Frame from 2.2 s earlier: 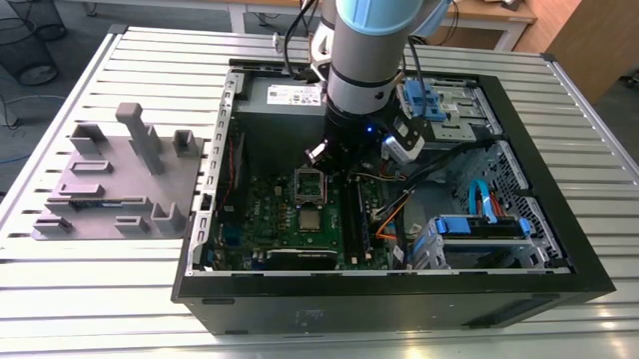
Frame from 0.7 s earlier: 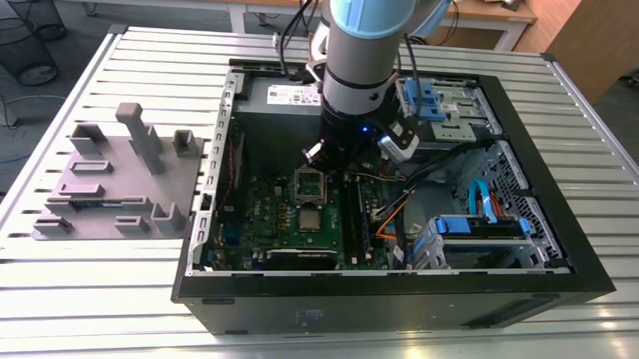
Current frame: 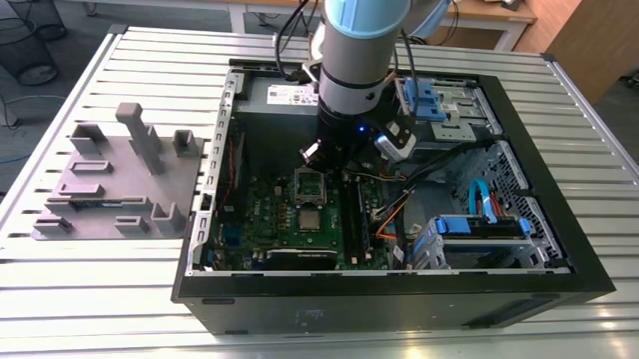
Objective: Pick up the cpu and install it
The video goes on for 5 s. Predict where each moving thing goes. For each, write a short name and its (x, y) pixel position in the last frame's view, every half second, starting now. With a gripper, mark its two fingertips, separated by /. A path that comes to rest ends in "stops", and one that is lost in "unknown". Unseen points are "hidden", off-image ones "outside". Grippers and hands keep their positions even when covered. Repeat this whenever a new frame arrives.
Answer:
metal CPU socket cover: (310, 186) (310, 186) (310, 185) (310, 185) (310, 185) (310, 185) (310, 185) (310, 186) (310, 187) (310, 196) (310, 216)

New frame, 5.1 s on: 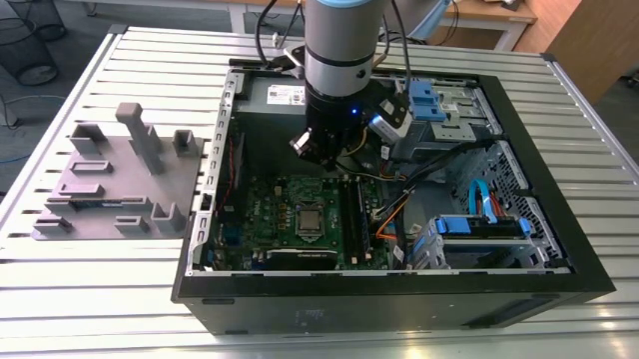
gripper: (332, 175)/(331, 175) (332, 175)/(331, 175) (332, 175)/(331, 175) (332, 175)/(331, 175) (332, 178)/(332, 178) (331, 184)/(331, 184) (330, 192)/(330, 192) (329, 196)/(329, 197) stops

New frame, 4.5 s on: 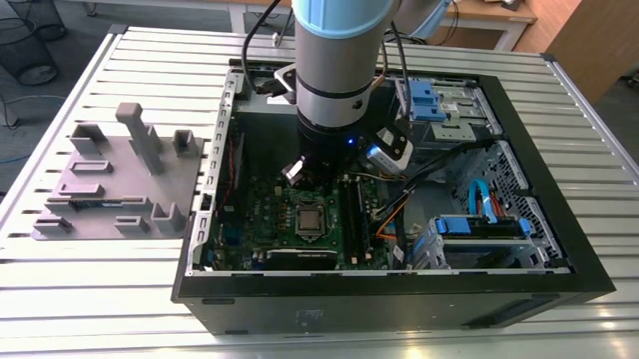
gripper: (328, 199)/(328, 200) (328, 199)/(328, 200) (328, 200)/(328, 200) (329, 206)/(329, 207) (330, 214)/(329, 214) (330, 220)/(329, 220) (329, 223)/(329, 223) (329, 226)/(329, 226) (329, 231)/(329, 231) (329, 235)/(328, 235) (327, 238)/(327, 238)

